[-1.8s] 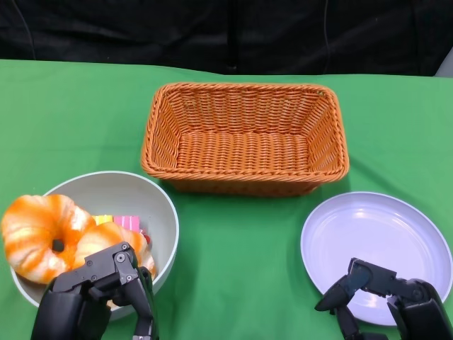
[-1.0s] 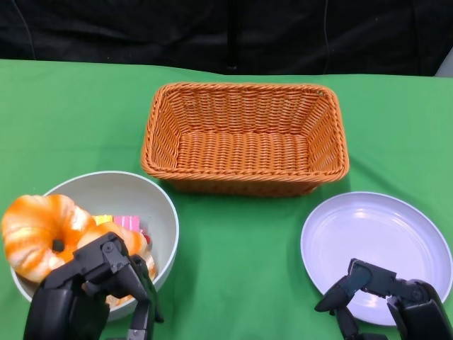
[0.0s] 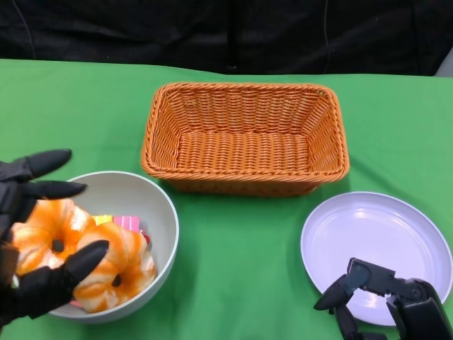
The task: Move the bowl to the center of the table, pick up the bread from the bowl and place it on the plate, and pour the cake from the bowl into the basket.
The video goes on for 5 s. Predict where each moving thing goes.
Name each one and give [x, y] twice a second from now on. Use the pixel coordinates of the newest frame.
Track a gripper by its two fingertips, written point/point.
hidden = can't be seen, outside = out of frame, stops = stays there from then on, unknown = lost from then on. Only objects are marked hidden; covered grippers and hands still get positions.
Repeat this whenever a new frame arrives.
gray bowl: [94, 246] [94, 246] [94, 246] [94, 246] [99, 246] [112, 244] [143, 244] [173, 246] [196, 247] [218, 248] [236, 249]
ring-shaped bread: [113, 267] [113, 267] [113, 267] [113, 267] [118, 266] [132, 264] [162, 263] [191, 266] [212, 267] [232, 269] [251, 271]
ring-shaped bread: [47, 239] [47, 239] [47, 239] [47, 239] [53, 237] [67, 237] [96, 239] [124, 241] [147, 241] [170, 241] [189, 243]
coral pink cake: [74, 291] [74, 291] [74, 291] [74, 291] [79, 290] [93, 289] [125, 289] [153, 291] [174, 292] [195, 292] [214, 294]
yellow striped cake: [101, 239] [101, 239] [101, 239] [101, 239] [105, 238] [117, 237] [144, 237] [171, 238] [190, 239] [210, 240] [226, 241]
magenta striped cake: [128, 239] [128, 239] [128, 239] [128, 239] [133, 238] [144, 236] [170, 236] [197, 238] [216, 239] [236, 240] [253, 241]
left gripper: [108, 243]/[86, 187] [68, 225]/[10, 163] [30, 208]/[0, 170] [2, 207]/[0, 202] [3, 194]/[7, 220] [18, 195]/[27, 225] [46, 208]/[64, 215] [70, 209]/[94, 216] [100, 211]/[120, 221] [130, 214]/[145, 226] [150, 217]/[163, 228]
right gripper: [335, 300]/[315, 307] [334, 300]/[314, 307] [334, 300]/[314, 307] [335, 300]/[314, 307] [337, 301]/[316, 308] [338, 302]/[317, 309] [337, 301]/[317, 309] [325, 298]/[305, 294] [295, 289]/[275, 256] [265, 281]/[245, 219] [241, 280]/[219, 212]

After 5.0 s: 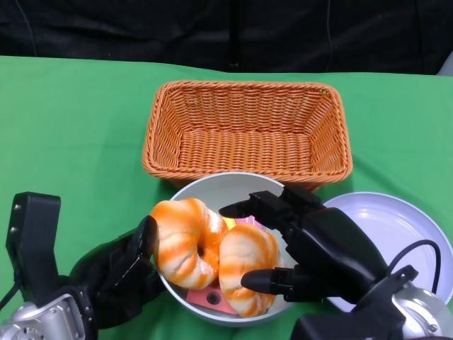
gray bowl: [236, 249] [234, 249] [231, 249] [231, 255] stops
ring-shaped bread: [251, 271] [250, 271] [247, 269] [249, 279] [224, 286] [275, 285] stops
coral pink cake: [214, 294] [212, 294] [207, 294] [202, 296] stops
yellow striped cake: [226, 241] [224, 241] [221, 242] [226, 248] stops
magenta striped cake: [253, 241] hidden hidden hidden [256, 254] stops
left gripper: [150, 217]/[163, 228] [154, 224]/[157, 224] [154, 221]/[150, 215] [150, 220]/[143, 214] [147, 222]/[141, 215] [143, 220]/[138, 214] [144, 221]/[141, 214] [145, 224]/[143, 217] [146, 226]/[145, 218] stops
right gripper: [241, 280]/[219, 212] [238, 291]/[210, 226] [233, 286]/[210, 238] [236, 276]/[225, 257] [239, 259]/[231, 259] [238, 251]/[229, 254] [251, 232]/[242, 233] [268, 251]/[245, 240] [289, 282]/[242, 245] [297, 306]/[234, 251] [289, 303]/[233, 257]

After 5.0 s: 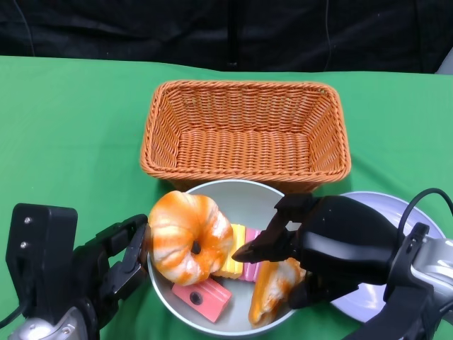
gray bowl: [231, 258] [234, 258] [236, 254] [239, 251] [239, 251] [239, 251] [239, 251] [239, 251] [239, 251] [239, 251] [249, 254]
ring-shaped bread: [277, 285] [275, 285] [260, 267] [261, 246] [307, 220] [368, 211] [383, 214] [373, 214] [372, 206] stops
ring-shaped bread: [190, 237] [193, 235] [199, 226] [203, 220] [203, 220] [203, 220] [203, 220] [203, 220] [203, 220] [203, 220] [210, 222]
coral pink cake: [201, 297] [203, 295] [204, 286] [204, 280] [204, 280] [204, 280] [204, 280] [204, 280] [204, 280] [204, 280] [212, 284]
yellow striped cake: [229, 251] [232, 249] hidden hidden [239, 245] [239, 245] [239, 245] [239, 245] [239, 245] [239, 245] [246, 246]
magenta striped cake: [256, 254] [259, 254] hidden hidden [264, 255] [264, 255] [264, 255] [264, 255] [264, 255] [264, 255] [271, 256]
left gripper: [147, 225]/[147, 217] [149, 226]/[147, 218] [149, 225]/[148, 217] [150, 225]/[148, 217] [149, 225]/[147, 217] [149, 224]/[148, 216] [149, 223]/[148, 215] [149, 222]/[147, 214] [149, 222]/[147, 213] [149, 223]/[147, 215] [168, 235]/[169, 225]
right gripper: [289, 303]/[233, 257] [285, 292]/[253, 275] [281, 278]/[254, 265] [289, 262]/[267, 251] [331, 241]/[314, 224] [385, 226]/[373, 208] [394, 224]/[379, 193] [376, 233]/[362, 166] [362, 235]/[355, 137] [304, 249]/[290, 139] [266, 262]/[238, 163]

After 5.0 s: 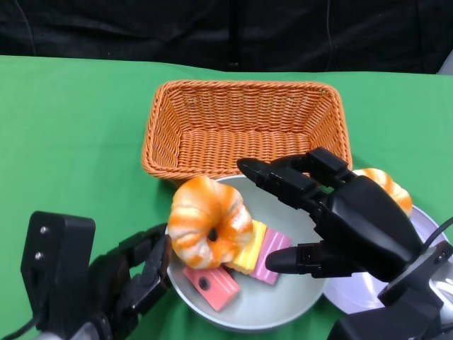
gray bowl: [249, 254] [254, 256] [258, 259] [263, 261] stops
ring-shaped bread: [210, 222] [215, 226] [220, 230] [224, 234] [225, 245] [226, 256] [228, 259] [231, 251] [267, 240] [327, 221] [389, 226]
lavender plate: [382, 259] [385, 256] [387, 254] stops
coral pink cake: [212, 284] [217, 287] [222, 290] [226, 293] stops
yellow striped cake: [246, 246] [250, 249] [254, 252] [258, 254] [258, 254] [258, 254] hidden hidden hidden [258, 254] [258, 254]
magenta striped cake: [271, 256] [276, 258] [280, 260] [285, 263] stops
left gripper: [168, 235]/[169, 225] [164, 233]/[163, 222] [159, 231]/[156, 219] [155, 229]/[150, 216] [157, 229]/[152, 215] [158, 228]/[153, 215] [155, 228]/[151, 215] [154, 227]/[150, 215] stops
right gripper: [266, 262]/[238, 163] [254, 263]/[226, 168] [243, 263]/[214, 173] [231, 264]/[202, 178] [223, 259]/[198, 198] [216, 254]/[194, 219] [222, 260]/[213, 243] [231, 254]/[224, 239] [271, 239]/[263, 223] [331, 220]/[326, 202] [388, 223]/[383, 203]

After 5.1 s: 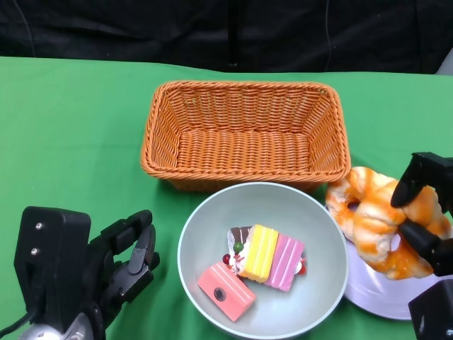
ring-shaped bread: [401, 229] [395, 217] [390, 205] [386, 199] [384, 196] [382, 194] [376, 196] [349, 193] stops
left gripper: [152, 225]/[149, 212] [152, 226]/[149, 213] [152, 226]/[149, 213] [155, 228]/[151, 205] [161, 230]/[155, 192] [167, 233]/[160, 179] [176, 237]/[169, 171] [175, 246]/[172, 176] [149, 300]/[184, 221] [147, 307]/[204, 249] [157, 310]/[218, 286]
right gripper: [399, 225]/[394, 205] [397, 240]/[392, 196] [395, 256]/[389, 187] [392, 264]/[388, 183] [389, 268]/[387, 182] [385, 271]/[387, 180] [384, 278]/[384, 183] [392, 281]/[387, 216] [382, 283]/[378, 220] [380, 279]/[380, 210] [380, 257]/[390, 178]

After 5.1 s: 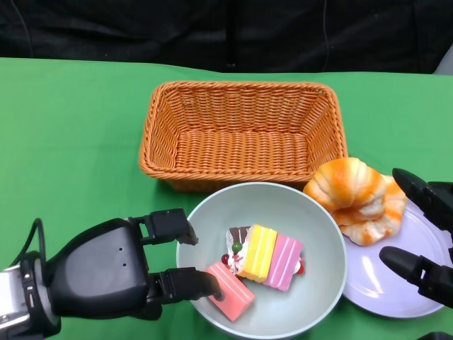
gray bowl: [263, 261] [263, 261] [259, 260] [251, 256] [232, 261] [232, 237] [239, 200] [257, 162] [274, 129] [273, 94] [265, 76]
coral pink cake: [226, 291] [228, 291] [226, 290] [223, 292] [202, 301] [212, 281] [218, 243] hidden hidden hidden hidden
yellow striped cake: [258, 254] [258, 254] [256, 251] [248, 250] [227, 257] [232, 234] [233, 198] [250, 167] [259, 143] hidden hidden
magenta striped cake: [285, 263] [285, 263] [285, 260] [277, 255] [258, 263] [267, 234] [267, 197] [281, 160] hidden hidden hidden
chocolate cake: [241, 251] [241, 251] [242, 249] [234, 249] [214, 256] [221, 237] [216, 205] [235, 178] hidden hidden hidden
left gripper: [160, 310]/[220, 294] [168, 306]/[211, 297] [181, 305]/[215, 303] [188, 305]/[212, 303] [166, 315]/[189, 308] [168, 307]/[189, 290] [177, 272]/[203, 241] [200, 231]/[222, 191] [226, 192]/[237, 141] [238, 150]/[233, 98] [239, 130]/[228, 79]
right gripper: [380, 252]/[393, 171] [377, 251]/[390, 169] [376, 249]/[387, 169] [374, 251]/[385, 170] [375, 246]/[386, 168] [375, 243]/[386, 168] [375, 243]/[385, 172] [376, 244]/[383, 182] [376, 247]/[375, 203] [370, 250]/[359, 232] [364, 256]/[349, 246]

